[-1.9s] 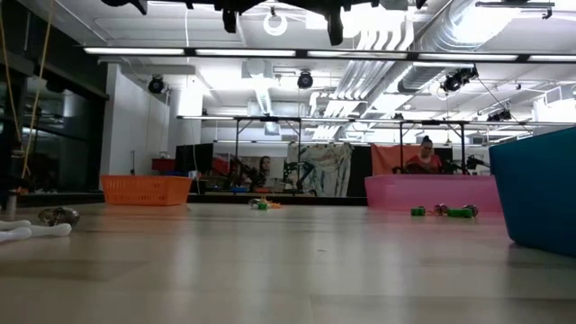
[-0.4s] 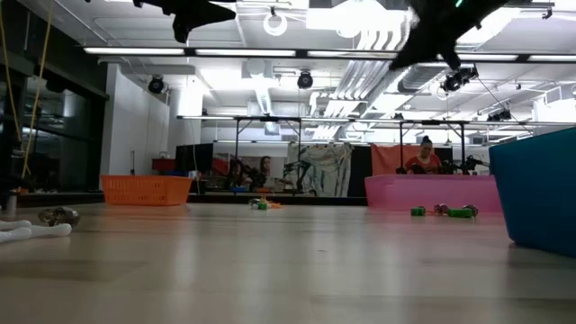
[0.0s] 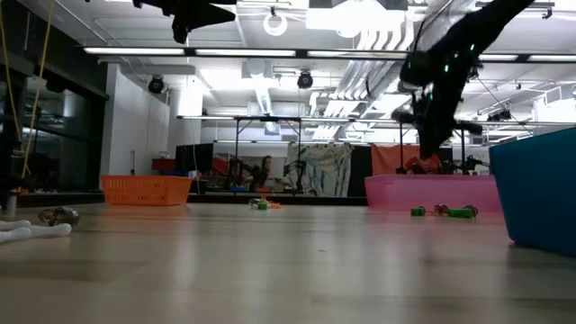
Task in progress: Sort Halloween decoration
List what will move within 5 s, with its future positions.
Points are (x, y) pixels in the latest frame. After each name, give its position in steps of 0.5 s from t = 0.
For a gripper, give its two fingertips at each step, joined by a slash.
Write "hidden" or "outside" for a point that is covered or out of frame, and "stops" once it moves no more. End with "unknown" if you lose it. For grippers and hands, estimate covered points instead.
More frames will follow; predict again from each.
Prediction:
small dark toy spider: (434, 213) (434, 213) (434, 213) (434, 213) (434, 213) (434, 213) (434, 213) (434, 212) (437, 207) (406, 161) hidden
robot's left gripper: (234, 17)/(236, 3) (234, 17)/(236, 3) (234, 17)/(236, 4) (235, 16)/(236, 4) (235, 16)/(236, 3) (233, 20)/(236, 8) (233, 20)/(236, 8) (233, 20)/(236, 8) (233, 20)/(236, 8) (233, 20)/(236, 8) (237, 6)/outside
robot's right gripper: (422, 159)/(422, 159) (430, 185)/(435, 185) (401, 145)/(414, 150) (363, 19)/(363, 39) (355, 1)/(355, 22) (432, 123)/(445, 126) (446, 187)/(467, 190) (440, 205)/(463, 209) (448, 208)/(451, 209) (409, 174)/(409, 174) (366, 19)/(366, 19)

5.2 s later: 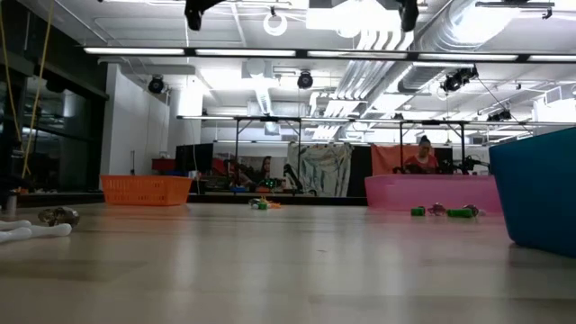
robot's right gripper: outside outside outside (373, 76)/(373, 76) (431, 166)/(431, 166) (450, 184)/(450, 184) (445, 186)/(453, 186) (394, 112)/(405, 121) (373, 1)/(372, 21) (369, 3)/(369, 5) (369, 3)/(369, 4)

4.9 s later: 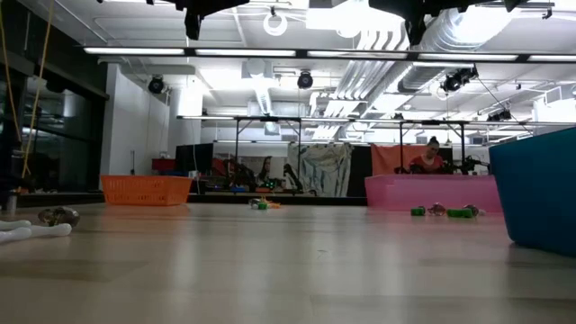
small white toy bone: (262, 202) (262, 202) (262, 202) (262, 202) (262, 202) hidden hidden (285, 199) (312, 205) stops
robot's left gripper: outside (274, 59)/(274, 59) (282, 165)/(286, 164) (280, 197)/(289, 195) (276, 200)/(285, 200) (267, 208)/(273, 209) (273, 189)/(273, 189) (282, 160)/(282, 160) (284, 144)/(284, 144) (257, 184)/(263, 183) (256, 200)/(267, 198)
robot's right gripper: (369, 3)/(369, 4) (366, 9)/(366, 9) (356, 30)/(356, 30) (352, 39)/(352, 39) stops

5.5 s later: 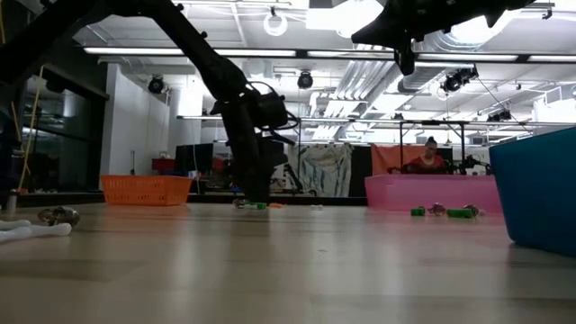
orange toy spider: (274, 205) (279, 204) (280, 204) (280, 204) (280, 202) (279, 184) (287, 122) (295, 61) (301, 26) (305, 31) (308, 32)
robot's left gripper: (256, 208)/(263, 208) (264, 185)/(264, 185) (276, 162)/(278, 162) (273, 199)/(284, 197) (272, 206)/(275, 206) (275, 179)/(275, 179) (299, 78)/(299, 78) (280, 8)/(280, 8) (300, 29)/(300, 29) (302, 33)/(302, 33) (309, 38)/(309, 38)
robot's right gripper: (352, 40)/(352, 40) (352, 40)/(352, 40) (352, 40)/(352, 40) (352, 41)/(352, 41) (352, 41)/(352, 41) (352, 41)/(352, 41) (352, 41)/(352, 41) outside (302, 12)/(303, 26) (300, 16)/(300, 29) (301, 20)/(301, 27)

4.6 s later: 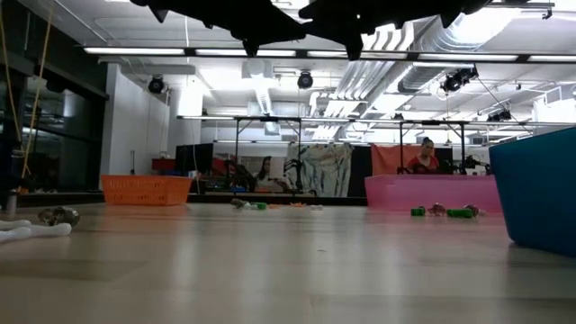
orange toy spider: (306, 31) (308, 33) (311, 34) (339, 60) (407, 125) (425, 164) hidden hidden hidden hidden hidden
robot's left gripper: (305, 34)/(305, 34) (309, 38)/(309, 38) (308, 41)/(309, 38) (258, 59)/(259, 47) (230, 73)/(234, 58) (230, 65)/(235, 51) (230, 65)/(235, 51) (229, 65)/(235, 53) stops
robot's right gripper: (300, 17)/(300, 29) (301, 23)/(301, 27) (302, 27)/(302, 27) (341, 43)/(341, 43) (414, 133)/(414, 133) (418, 157)/(418, 157) (407, 182)/(407, 182) (404, 181)/(406, 181) (395, 155)/(407, 158) (446, 169)/(465, 176) (442, 191)/(460, 192)

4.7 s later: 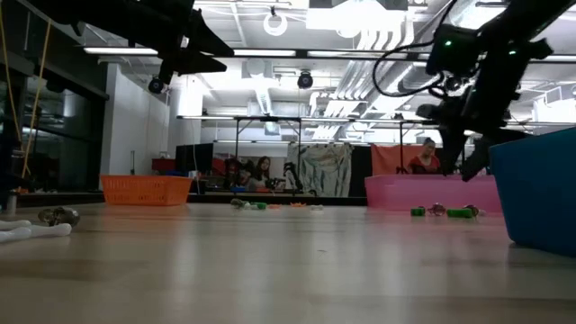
robot's right gripper: (444, 175)/(462, 179) (443, 198)/(461, 198) (439, 209)/(456, 209) (448, 209)/(448, 209) (364, 110)/(364, 110) (350, 82)/(350, 82) (426, 163)/(429, 163) (425, 185)/(447, 188) (427, 212)/(451, 212) (446, 210)/(448, 210) (371, 118)/(371, 118)

